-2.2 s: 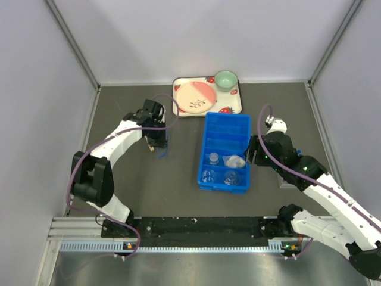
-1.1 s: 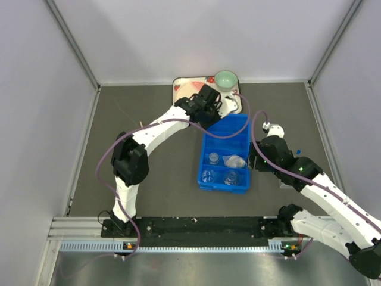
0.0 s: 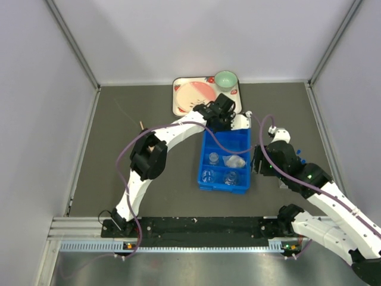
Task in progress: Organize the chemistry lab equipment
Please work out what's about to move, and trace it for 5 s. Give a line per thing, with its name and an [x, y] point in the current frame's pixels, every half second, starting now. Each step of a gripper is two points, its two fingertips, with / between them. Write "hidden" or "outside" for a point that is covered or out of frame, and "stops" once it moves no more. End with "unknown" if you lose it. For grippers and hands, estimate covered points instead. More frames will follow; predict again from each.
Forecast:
wooden test tube clamp: [147, 136] [147, 136] [147, 136] [147, 136] [147, 136] [147, 136] [147, 136] [147, 136] [147, 136] [150, 136] [175, 133]
robot's left gripper: [221, 126]/[221, 126] [216, 122]/[216, 123] [216, 124]/[216, 128] [218, 123]/[218, 129] [203, 98]/[207, 104] [169, 120]/[172, 121] [150, 138]/[164, 138] [139, 143]/[150, 140] [144, 146]/[153, 142] [150, 143]/[150, 143] [172, 139]/[173, 139]
robot's right gripper: [252, 163]/[267, 163] [251, 163]/[266, 164] [251, 164]/[266, 164] [251, 164]/[266, 164] [251, 159]/[266, 159] [237, 150]/[251, 149] [202, 141]/[216, 137] [194, 144]/[207, 140] [201, 151]/[214, 146] [202, 152]/[215, 148] [211, 152]/[225, 148]

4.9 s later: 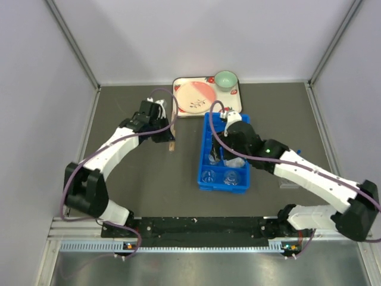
wooden test tube clamp: [173, 131] [195, 147] [204, 153] [207, 155] [206, 153] hidden hidden hidden [226, 144] stops
robot's left gripper: [172, 140]/[173, 139] [193, 158]/[194, 158] [202, 162]/[202, 162] [204, 165]/[204, 165] [203, 165]/[202, 165] [202, 151]/[205, 157] [182, 158]/[195, 166] [174, 170]/[186, 179] [171, 172]/[183, 181] stops
robot's right gripper: [211, 152]/[224, 148] [218, 153]/[230, 148] [206, 154]/[216, 150] [202, 149]/[210, 147] [202, 144]/[202, 143] [210, 138]/[210, 138] [214, 124]/[214, 123] [214, 125]/[214, 124] [218, 135]/[219, 134] [218, 145]/[218, 145] [220, 139]/[220, 139]

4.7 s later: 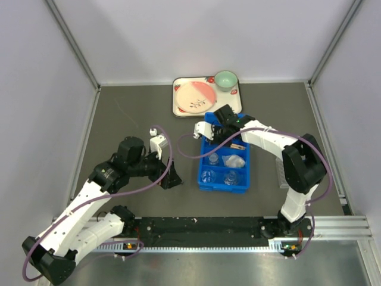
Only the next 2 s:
robot's left gripper: [171, 172]/[183, 182] [171, 174]/[183, 183] [171, 174]/[183, 183] [170, 172]/[183, 181] [166, 155]/[182, 163]
robot's right gripper: [219, 144]/[219, 143] [220, 139]/[221, 138] [221, 140]/[221, 136] [215, 135]/[223, 115] [234, 115]/[256, 101]

